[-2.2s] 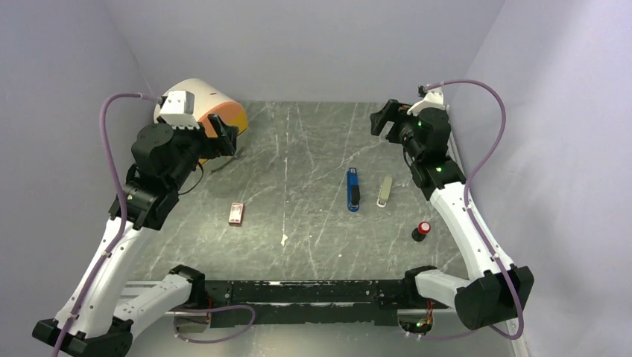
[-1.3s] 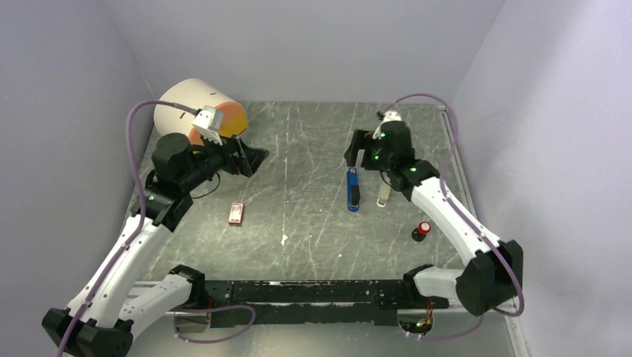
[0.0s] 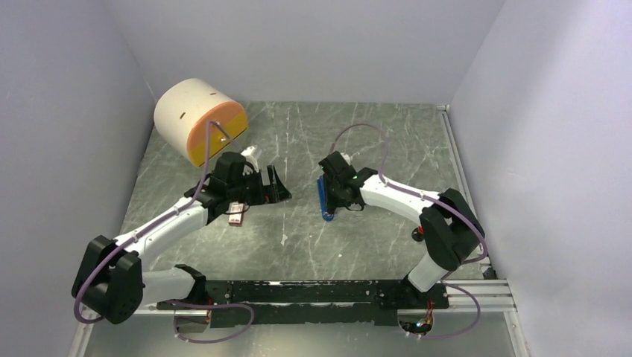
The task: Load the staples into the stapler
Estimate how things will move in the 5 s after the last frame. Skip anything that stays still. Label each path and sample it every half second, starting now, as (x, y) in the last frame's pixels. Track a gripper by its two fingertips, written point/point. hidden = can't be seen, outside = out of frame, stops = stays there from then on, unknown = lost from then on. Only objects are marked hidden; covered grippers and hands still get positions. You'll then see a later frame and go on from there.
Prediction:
blue stapler: (325, 198) (315, 206) (316, 206) (315, 206) (309, 208) (305, 209) (307, 202) (306, 191) (303, 185) (303, 187) (306, 194)
robot's left gripper: (270, 198)/(290, 195) (276, 208)/(297, 205) (278, 210)/(299, 207) (290, 216)/(305, 214) (296, 221)/(305, 220) (303, 221)/(305, 221) (303, 217)/(305, 217) (304, 218)/(305, 217) stops
robot's right gripper: (327, 205)/(334, 204) (315, 212)/(326, 211) (315, 215)/(327, 213) (315, 216)/(323, 214) (307, 215)/(314, 215) (308, 217)/(315, 217) (315, 188)/(322, 189) (305, 152)/(312, 152) (295, 149)/(301, 148) (290, 154)/(301, 153) (295, 172)/(314, 171)

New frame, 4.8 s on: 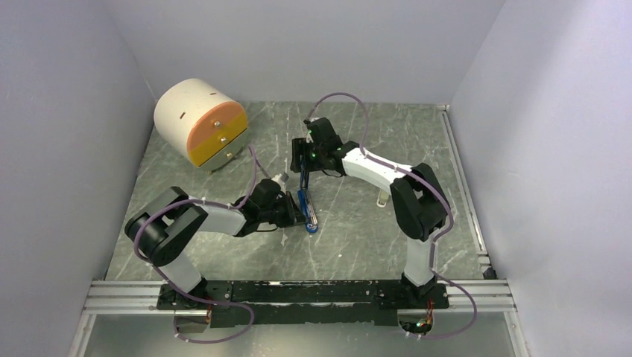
blue stapler: (306, 193) (306, 196) (306, 196) (303, 193) (297, 180) (294, 173) stops
red and white staple box: hidden hidden hidden hidden hidden hidden hidden (236, 214) (236, 214) (242, 216) (254, 223)
robot's left gripper: (306, 222)/(307, 221) (305, 222)/(308, 221) (302, 225)/(305, 224) (296, 227)/(302, 225) (273, 220)/(286, 216) (259, 219)/(278, 213) (252, 218)/(272, 212) (223, 216)/(239, 207) (213, 226)/(222, 219) (212, 231)/(220, 223) (227, 235)/(238, 226)
robot's right gripper: (291, 168)/(309, 166) (298, 182)/(315, 180) (299, 193)/(311, 192) (301, 198)/(307, 197) (295, 185)/(300, 184) (288, 176)/(298, 175) (295, 170)/(310, 168) (266, 189)/(275, 185) (234, 198)/(247, 193) (231, 206)/(244, 199) (255, 214)/(267, 208)

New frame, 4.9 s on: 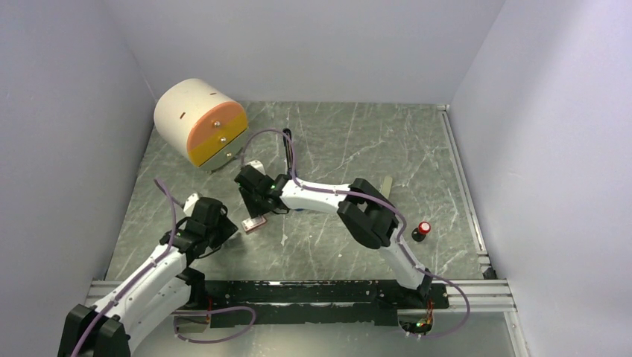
red and white staple box: (254, 223) (256, 226) (258, 228) (257, 229) (258, 228) (259, 228) (259, 228) (262, 227) (263, 227) (264, 227) (268, 226)
robot's left gripper: (225, 236)/(236, 227) (236, 232)/(243, 226) (237, 225)/(243, 221) (240, 228)/(249, 222) (245, 226)/(255, 221) (253, 226)/(259, 223) (256, 227)/(261, 225) (256, 226)/(261, 223) (260, 227)/(263, 225) (262, 229)/(264, 228) (251, 224)/(262, 219)
robot's right gripper: (253, 213)/(265, 208) (261, 216)/(274, 206) (260, 236)/(263, 219) (258, 237)/(259, 221) (259, 231)/(259, 221) (263, 232)/(263, 221) (258, 235)/(258, 222) (272, 233)/(272, 217) (270, 231)/(269, 222) (269, 234)/(270, 218) (271, 207)/(282, 191)

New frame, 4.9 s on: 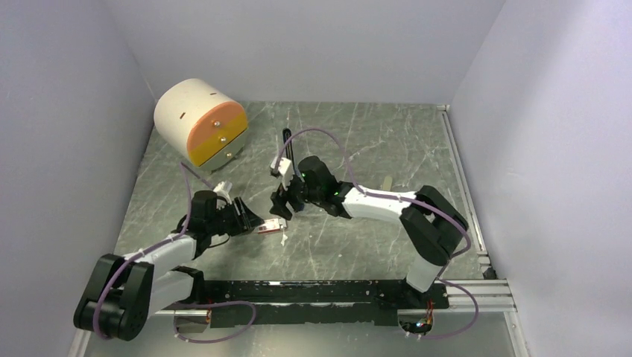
inner tray of staples: (275, 225) (275, 225) (275, 225) (275, 225) (275, 225) (275, 225) (275, 226) (275, 227) (282, 228) (297, 229) (302, 230)
robot's left gripper: (254, 225)/(263, 221) (234, 210)/(253, 203) (231, 210)/(250, 202) (239, 219)/(256, 212) (243, 225)/(257, 219) (243, 227)/(257, 221) (251, 229)/(258, 226) (258, 229)/(259, 228) (259, 228)/(259, 228) (254, 227)/(254, 227) (240, 224)/(253, 218)
robot's right gripper: (270, 211)/(279, 194) (284, 195)/(306, 185) (295, 212)/(313, 206) (278, 220)/(295, 215) (285, 222)/(290, 221) (280, 221)/(290, 218) (287, 221)/(287, 221) (289, 223)/(289, 223) (297, 224)/(297, 224) (314, 225)/(314, 225) (316, 214)/(328, 211)

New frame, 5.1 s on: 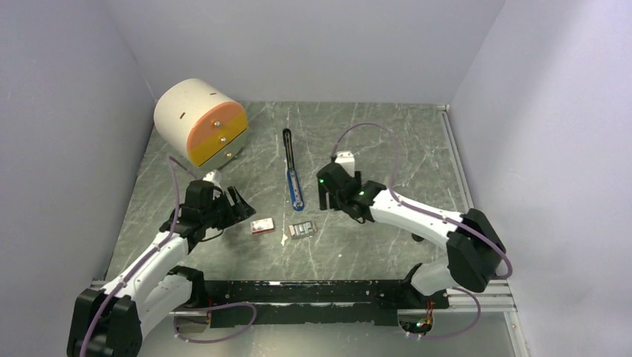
small beige stapler: (384, 190) hidden (384, 190) (383, 191) (364, 198) (353, 199) (353, 198) (355, 196) (359, 194) stops
robot's left gripper: (239, 218)/(254, 211) (246, 206)/(260, 202) (255, 214)/(271, 211) (271, 218)/(288, 218) (314, 213)/(331, 214) (340, 216)/(351, 217) (347, 213)/(351, 214) (346, 213)/(347, 213) (350, 215)/(350, 215) stops
robot's right gripper: (325, 200)/(347, 197) (382, 194)/(405, 201) (379, 192)/(398, 199) (381, 196)/(388, 198) (365, 201)/(372, 204) (356, 203)/(362, 207) (354, 203)/(360, 207) (362, 195)/(369, 199) (372, 178)/(379, 181) (373, 168)/(380, 171) (364, 174)/(380, 181)

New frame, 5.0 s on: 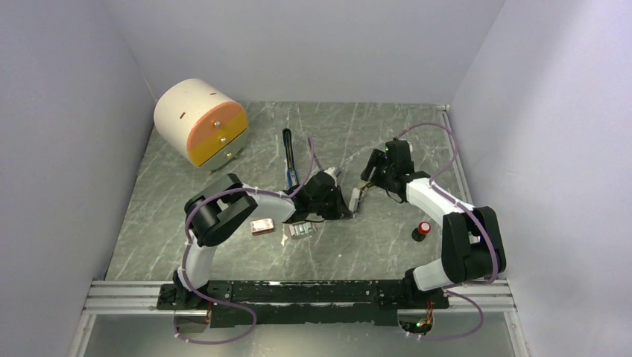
small beige stapler: (359, 195) (357, 199) (357, 201) (354, 198) (348, 191) (338, 183) (336, 181) (336, 181) hidden (336, 181) (336, 181)
robot's left gripper: (352, 217)/(352, 217) (352, 219)/(353, 219) (353, 220)/(353, 220) (349, 220)/(357, 219) (332, 206)/(345, 207) (266, 196)/(284, 193) (252, 201)/(271, 197) (252, 201)/(273, 198) (240, 171)/(264, 169) (228, 152)/(256, 149) (222, 162)/(250, 160)
robot's right gripper: (362, 175)/(379, 182) (354, 197)/(373, 205) (356, 197)/(363, 200) (358, 196)/(362, 197) (346, 188)/(351, 189) (334, 185)/(339, 185) (331, 186)/(340, 185) (330, 181)/(344, 179) (312, 208)/(320, 204) (307, 223)/(309, 222) (306, 226)/(313, 223)

